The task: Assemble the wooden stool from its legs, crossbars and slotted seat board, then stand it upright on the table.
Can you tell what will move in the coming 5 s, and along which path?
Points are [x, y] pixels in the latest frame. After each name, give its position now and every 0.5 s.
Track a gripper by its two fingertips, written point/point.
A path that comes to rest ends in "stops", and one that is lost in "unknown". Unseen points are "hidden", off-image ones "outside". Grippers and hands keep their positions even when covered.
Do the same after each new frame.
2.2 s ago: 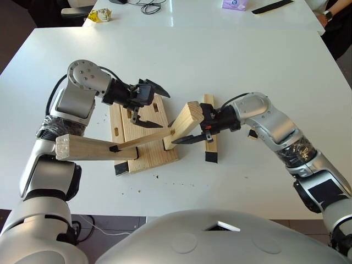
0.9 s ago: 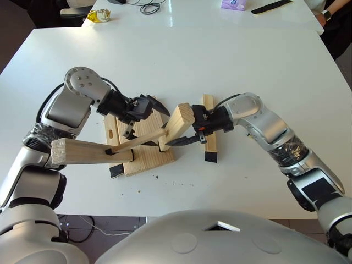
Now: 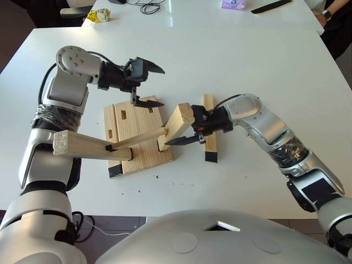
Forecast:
slotted wooden seat board: [143, 135] [143, 135] [143, 134] [144, 134] [157, 130] [167, 128] stops
wooden leg with clear-taped foot: [92, 147] [91, 145] [91, 148] [92, 148] [110, 141] [124, 135] [124, 135] [125, 134] stops
wooden leg: [176, 127] [175, 127] [175, 127] [176, 126] [191, 125] [201, 122] [201, 122] [202, 121] stops
thin wooden crossbar: [136, 139] [135, 137] [135, 139] [135, 139] [152, 134] [164, 129] stops
left gripper: [165, 73]/[164, 104] [156, 52]/[161, 86] [135, 52]/[142, 85] [112, 67]/[120, 98] [103, 70]/[114, 101] [110, 35]/[130, 69] [170, 24]/[179, 73] [176, 48]/[180, 94] [182, 73]/[181, 115] [183, 80]/[181, 120] [183, 86]/[181, 124]
right gripper: [164, 144]/[162, 127] [164, 144]/[162, 127] [164, 144]/[162, 127] [164, 144]/[163, 126] [179, 141]/[179, 123] [189, 139]/[190, 120] stops

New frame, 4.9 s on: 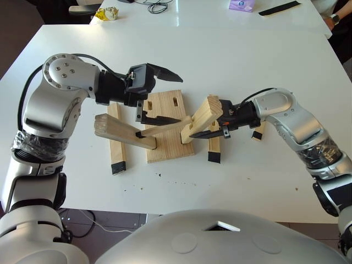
left gripper: [183, 81]/[181, 120] [180, 103]/[178, 137] [185, 98]/[182, 134] [187, 76]/[187, 116] [182, 65]/[185, 103] [184, 74]/[185, 111] [185, 79]/[185, 116] [185, 77]/[185, 114] [185, 77]/[186, 114] [184, 82]/[185, 113] [184, 88]/[185, 112]

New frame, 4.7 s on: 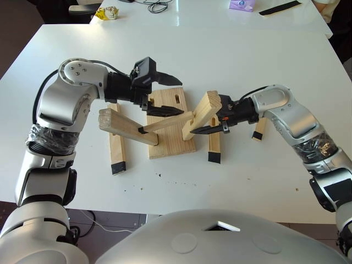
left gripper: [183, 84]/[184, 112] [186, 90]/[186, 112] [189, 97]/[188, 113] [189, 101]/[189, 110] [191, 104]/[190, 111] [190, 107]/[190, 114] [190, 110]/[189, 116] [189, 112]/[188, 118] [189, 113]/[188, 118] [189, 113]/[188, 118] [187, 119]/[186, 122]

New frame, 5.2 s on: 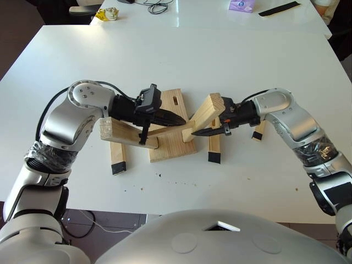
slotted wooden seat board: [169, 125] [172, 123] [176, 120] [183, 119] [183, 119] [181, 117] [179, 114] [180, 110] [184, 106] [185, 106] [183, 108]
wooden leg with clear-taped foot: [129, 134] [130, 128] [135, 123] [144, 119] [143, 119] [141, 118] [138, 112] [140, 104] [149, 101] [149, 100] [149, 106]
wooden leg: [203, 117] [206, 115] [211, 115] [218, 117] [218, 116] [215, 112] [210, 108] [211, 104] [218, 98] stops
thin wooden crossbar: [167, 130] [169, 127] [174, 125] [181, 123] [181, 123] [178, 120] [175, 116] [176, 110] [183, 105] stops
left gripper: [186, 122]/[185, 124] [179, 87]/[178, 89] [130, 78]/[130, 80] [133, 111]/[135, 113] [138, 102]/[145, 108] [142, 92]/[154, 98] [138, 86]/[152, 91] [139, 82]/[154, 86] [135, 82]/[150, 88] [102, 71]/[117, 74] [135, 74]/[150, 78]
right gripper: [191, 134]/[192, 116] [193, 132]/[194, 114] [197, 132]/[199, 114] [204, 132]/[207, 114] [203, 131]/[207, 113] [202, 128]/[204, 110] [198, 124]/[200, 107] [198, 122]/[203, 105] [217, 117]/[230, 102] [257, 91]/[279, 84] [222, 70]/[244, 67]

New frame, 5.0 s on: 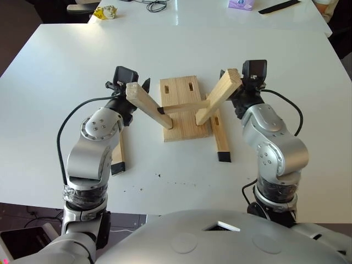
wooden leg with black-taped end: [218, 128] [219, 128] [218, 128] [218, 128] [239, 128] [251, 131] stops
left gripper: [135, 74]/[150, 78] [128, 65]/[142, 68] [118, 68]/[132, 73] [127, 74]/[139, 79] [123, 75]/[136, 79] [134, 98]/[145, 104] [160, 129]/[167, 138] [179, 134]/[185, 143] [175, 132]/[180, 142] [163, 133]/[166, 145] [165, 132]/[168, 142]
right gripper: [222, 70]/[244, 67] [226, 79]/[246, 75] [228, 101]/[246, 96] [206, 117]/[219, 108] [225, 114]/[241, 107] [241, 98]/[259, 90] [242, 70]/[260, 61] [220, 67]/[234, 58] [207, 77]/[218, 68] [214, 75]/[225, 65] [218, 70]/[231, 60]

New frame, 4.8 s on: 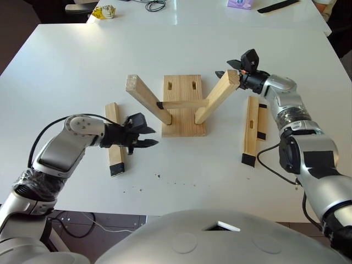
slotted wooden seat board: [183, 106] [183, 106] [183, 106] [183, 106] [178, 105] [170, 104] [164, 106] [159, 109] [155, 112] [162, 113] [169, 114]
wooden leg with clear-taped foot: [148, 100] [148, 100] [148, 100] [148, 100] [137, 96] [122, 88] [113, 92] [107, 99] [101, 106] [120, 111] [140, 116]
wooden leg: [217, 96] [217, 96] [217, 96] [217, 96] [206, 98] [184, 101] [177, 103] [174, 105] [172, 108] [188, 102] [204, 97]
thin wooden crossbar: [183, 104] [183, 104] [183, 104] [183, 104] [172, 104] [154, 100] [147, 103] [143, 108] [139, 113] [156, 113] [173, 112]
left gripper: [156, 131]/[159, 142] [179, 133]/[182, 141] [189, 125]/[197, 140] [185, 129]/[192, 143] [170, 131]/[175, 146] [153, 127]/[157, 143] [140, 126]/[142, 143] [126, 126]/[127, 144] [113, 127]/[112, 146] [130, 123]/[129, 142] [147, 119]/[147, 138]
right gripper: [215, 71]/[227, 62] [223, 68]/[237, 58] [224, 79]/[236, 67] [223, 80]/[235, 68] [225, 82]/[237, 71] [225, 79]/[237, 69] [225, 79]/[238, 67] [225, 79]/[239, 66] [226, 79]/[240, 65] [224, 94]/[236, 80] [221, 110]/[232, 94]

